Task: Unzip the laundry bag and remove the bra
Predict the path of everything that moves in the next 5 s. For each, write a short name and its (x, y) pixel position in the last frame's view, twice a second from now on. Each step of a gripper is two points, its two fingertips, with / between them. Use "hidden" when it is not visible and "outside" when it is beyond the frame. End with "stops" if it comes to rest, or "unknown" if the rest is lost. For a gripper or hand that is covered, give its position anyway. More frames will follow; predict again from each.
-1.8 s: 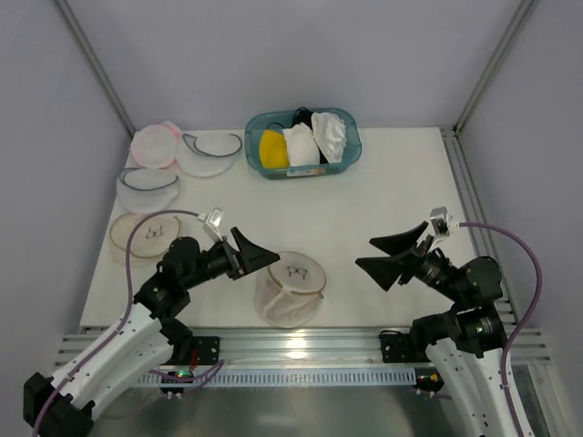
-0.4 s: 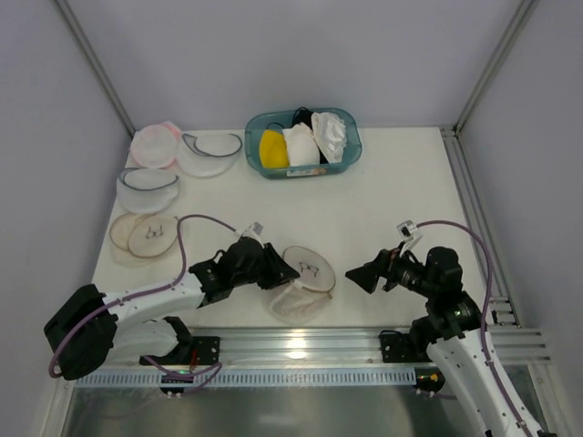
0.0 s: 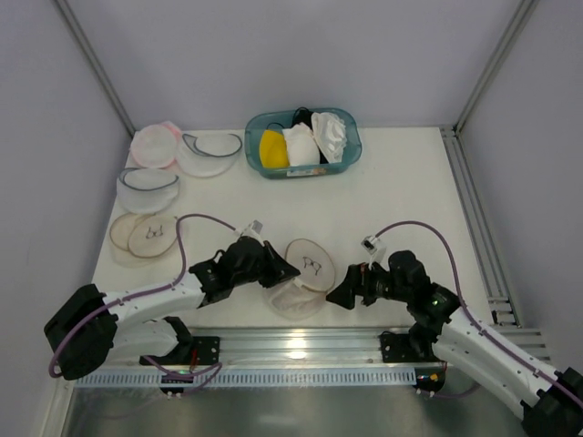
beige mesh laundry bag: (300, 280) (299, 277) (297, 277) (296, 276) (300, 266) (324, 250) (327, 248) (321, 251) (315, 255) (308, 251) (305, 249)
robot's left gripper: (298, 272)/(298, 272) (296, 270)/(296, 269) (294, 269)/(295, 269) (293, 268)/(293, 268) (284, 263)/(285, 263) (314, 230)/(323, 226) (288, 239)/(307, 230) (300, 267)/(317, 257) (309, 258)/(309, 258) (297, 256)/(297, 256) (294, 241)/(310, 234)
robot's right gripper: (327, 297)/(345, 290) (325, 288)/(338, 286) (319, 289)/(326, 288) (325, 290)/(325, 290) (338, 273)/(338, 273) (346, 276)/(346, 276) (335, 276)/(335, 276) (318, 279)/(318, 278) (320, 284)/(320, 284) (338, 277)/(338, 277) (348, 258)/(349, 258)

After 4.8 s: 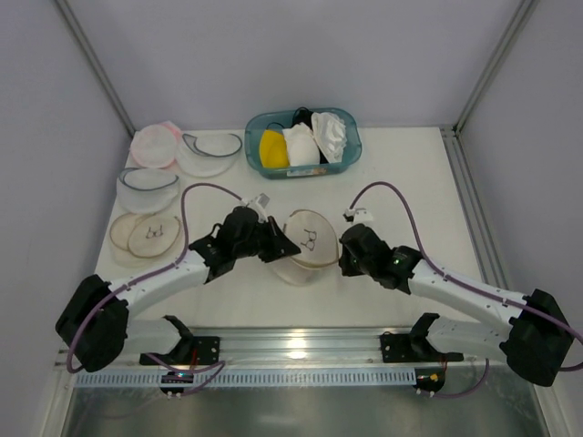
beige mesh laundry bag: (304, 248) (306, 250) (307, 253) (304, 261) (304, 261) (311, 252) (322, 245) (309, 259) (319, 281) (320, 275) (316, 267)
robot's left gripper: (298, 250)/(299, 250) (282, 240)/(303, 229) (273, 266)/(292, 254) (295, 263)/(297, 262) (291, 258)/(291, 258) (293, 250)/(293, 250) (287, 234)/(307, 224) (280, 269)/(299, 256) (299, 273)/(305, 267) (300, 264)/(303, 262) (294, 260)/(296, 258)
robot's right gripper: (342, 262)/(343, 262) (351, 257)/(352, 257) (303, 280)/(304, 280) (298, 283)/(298, 283) (309, 295)/(310, 295) (341, 268)/(341, 268) (358, 253)/(358, 253) (311, 276)/(311, 276) (307, 280)/(307, 280) (316, 288)/(316, 288) (339, 280)/(339, 280)

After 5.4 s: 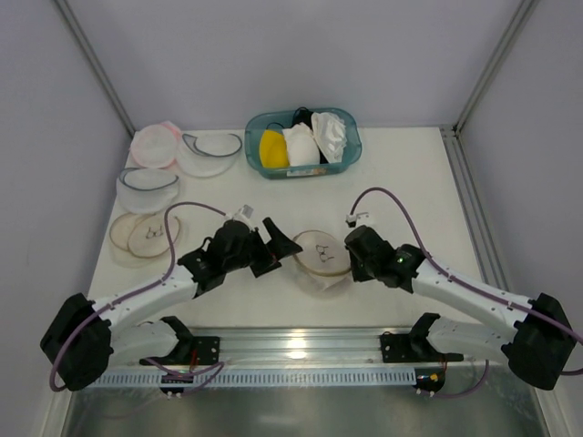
beige mesh laundry bag: (322, 262) (322, 263) (322, 264) (322, 264) (325, 263) (327, 262) (330, 262) (342, 266) (341, 270) stops
pink bra with black straps: hidden hidden hidden hidden hidden (322, 264) (323, 267) (322, 268) (317, 273) stops
robot's left gripper: (281, 263)/(301, 248) (262, 265)/(281, 251) (252, 270)/(271, 255) (248, 273)/(266, 258) (248, 274)/(267, 259) (280, 256)/(301, 242) (304, 250)/(306, 249) (300, 257)/(300, 257) (295, 271)/(295, 271) (299, 277)/(299, 277) (300, 276)/(300, 276)
robot's right gripper: (355, 269)/(356, 269) (343, 256)/(375, 249) (303, 263)/(325, 251) (302, 266)/(309, 261) (307, 259)/(307, 259) (325, 248)/(326, 248) (352, 245)/(353, 245) (383, 244)/(417, 254) (327, 256)/(356, 251) (312, 273)/(329, 268) (319, 277)/(326, 274)

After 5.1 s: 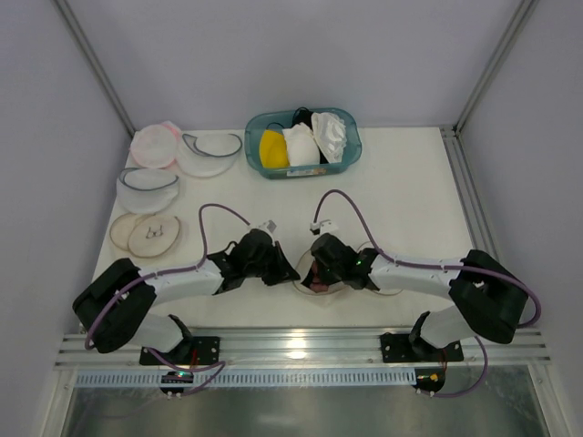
beige mesh laundry bag: (343, 272) (341, 288) (335, 304) (340, 291) (344, 279) (343, 279) (341, 280) (333, 283) (328, 283) (325, 285) (324, 285)
pink bra with black straps: (317, 278) (309, 281) (307, 274) (316, 247) (325, 219) (322, 136) (322, 109) (311, 119) (313, 127) stops
robot's left gripper: (299, 277)/(299, 276) (299, 276)/(299, 276) (298, 276)/(298, 276) (298, 274)/(298, 274) (296, 273)/(296, 273) (294, 274)/(294, 274) (292, 273)/(292, 273) (284, 274)/(284, 274) (279, 273)/(279, 273) (273, 276)/(273, 276) (272, 280)/(272, 280)
robot's right gripper: (320, 274)/(321, 274) (306, 283)/(306, 283) (310, 265)/(311, 265) (354, 226)/(355, 227) (333, 191)/(334, 191) (331, 112)/(332, 113) (330, 92)/(331, 92) (312, 112)/(317, 112) (308, 140)/(333, 141) (342, 185)/(374, 187) (350, 259)/(381, 261)

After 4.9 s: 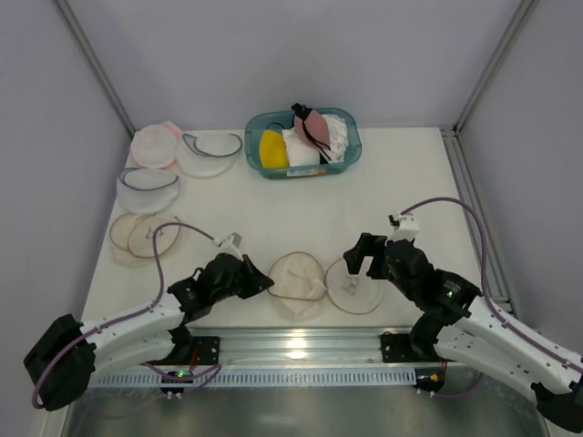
beige mesh laundry bag: (324, 285) (321, 285) (317, 286) (313, 283) (318, 272) (327, 258) (325, 260) stops
robot's left gripper: (272, 281)/(272, 281) (269, 277)/(270, 277) (266, 280)/(266, 280) (265, 284)/(265, 284) (273, 275)/(273, 275) (299, 250)/(308, 248) (294, 245)/(313, 236) (274, 248)/(293, 235) (273, 252)/(291, 240) (284, 263)/(305, 253) (288, 265)/(311, 257)
robot's right gripper: (346, 254)/(376, 255) (354, 289)/(383, 294) (349, 299)/(377, 305) (362, 300)/(362, 300) (362, 260)/(363, 260) (376, 231)/(377, 231) (354, 230)/(355, 229) (316, 247)/(318, 244) (310, 265)/(339, 243) (344, 264)/(375, 262) (343, 263)/(372, 265)

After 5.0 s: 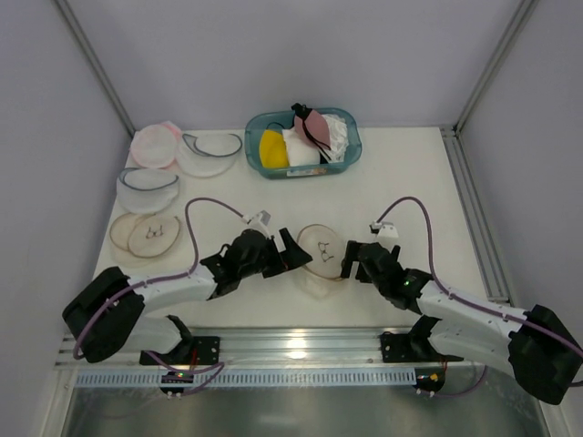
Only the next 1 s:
robot's right gripper: (343, 263)/(373, 265) (343, 255)/(369, 258) (339, 254)/(365, 252)

